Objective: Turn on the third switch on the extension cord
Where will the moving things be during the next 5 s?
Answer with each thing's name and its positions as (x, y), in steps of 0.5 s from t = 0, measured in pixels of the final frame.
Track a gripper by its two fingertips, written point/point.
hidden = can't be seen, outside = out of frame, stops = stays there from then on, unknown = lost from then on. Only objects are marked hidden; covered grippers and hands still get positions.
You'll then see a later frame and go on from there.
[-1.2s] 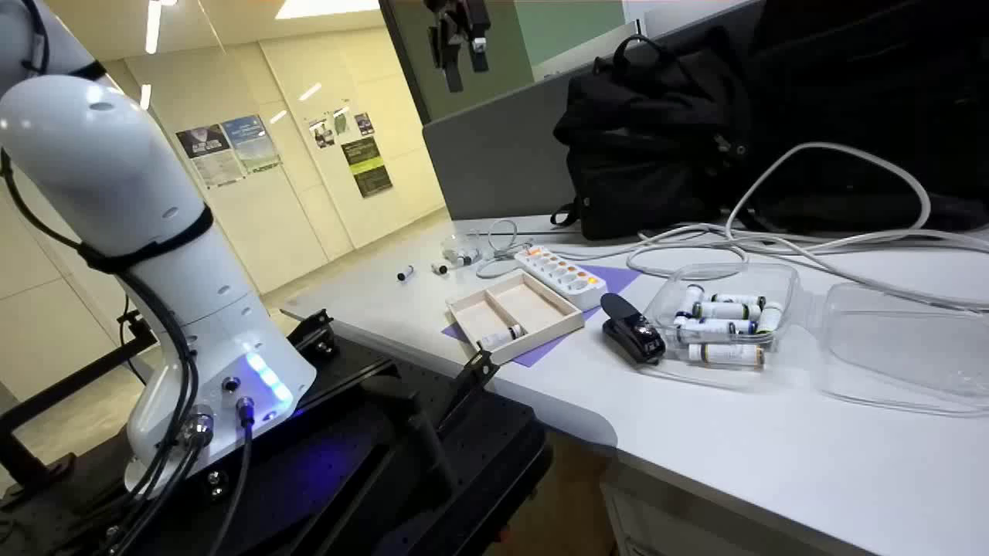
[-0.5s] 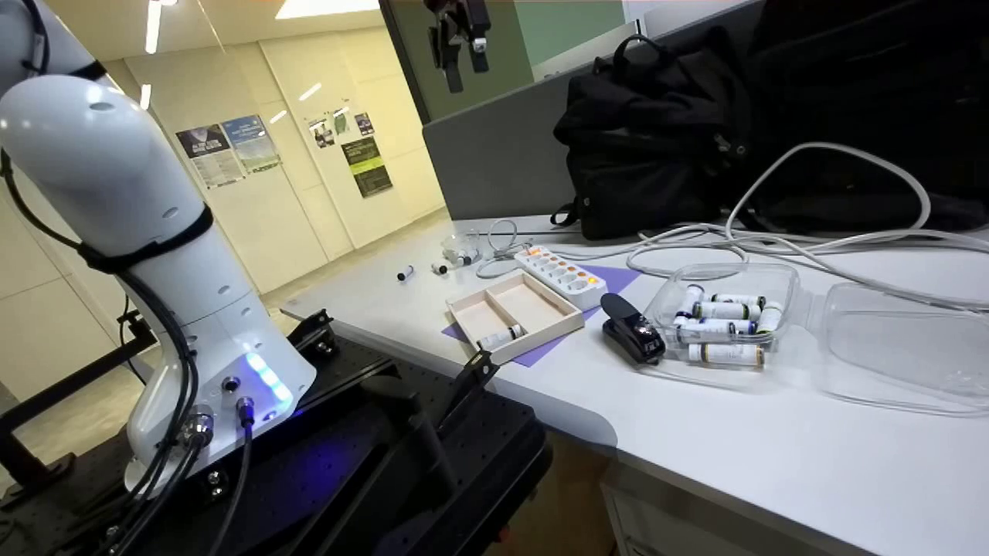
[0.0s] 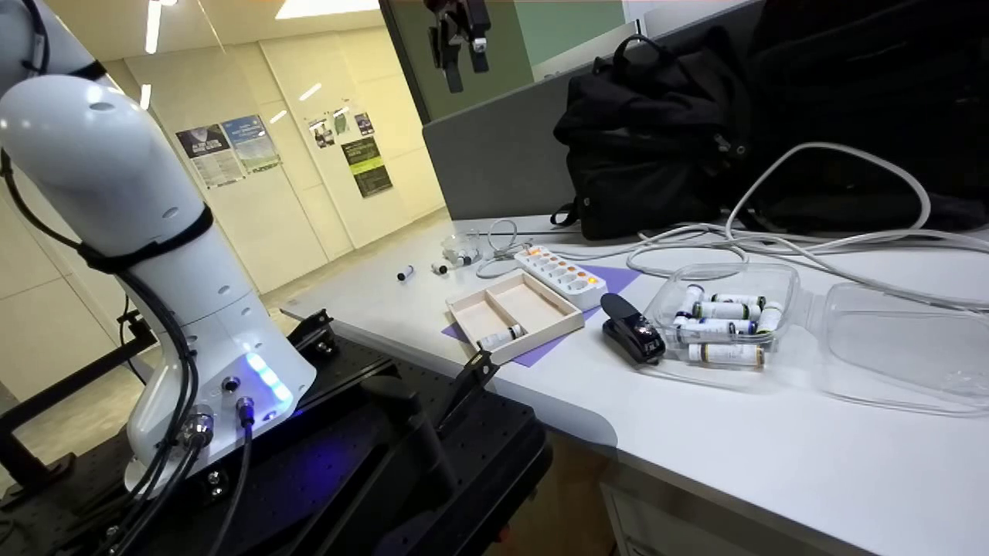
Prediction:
black robot gripper: (456, 91)/(481, 71) (490, 128)/(508, 114) (524, 164)/(535, 157) (552, 193)/(557, 192) (554, 200)/(559, 199) (558, 224)/(563, 223) (568, 248)/(573, 247) (577, 257)/(583, 256) (575, 261)/(580, 259) (571, 264)/(576, 263) (567, 267)/(572, 266)

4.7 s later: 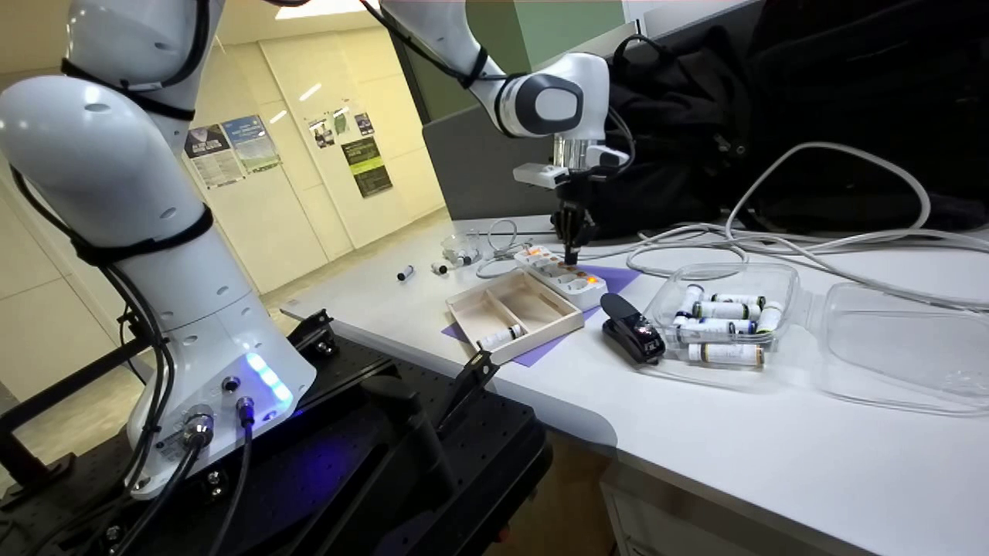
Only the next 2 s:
black robot gripper: (569, 266)/(573, 264) (566, 269)/(570, 267) (562, 249)/(566, 247) (557, 227)/(562, 225) (553, 205)/(558, 204)

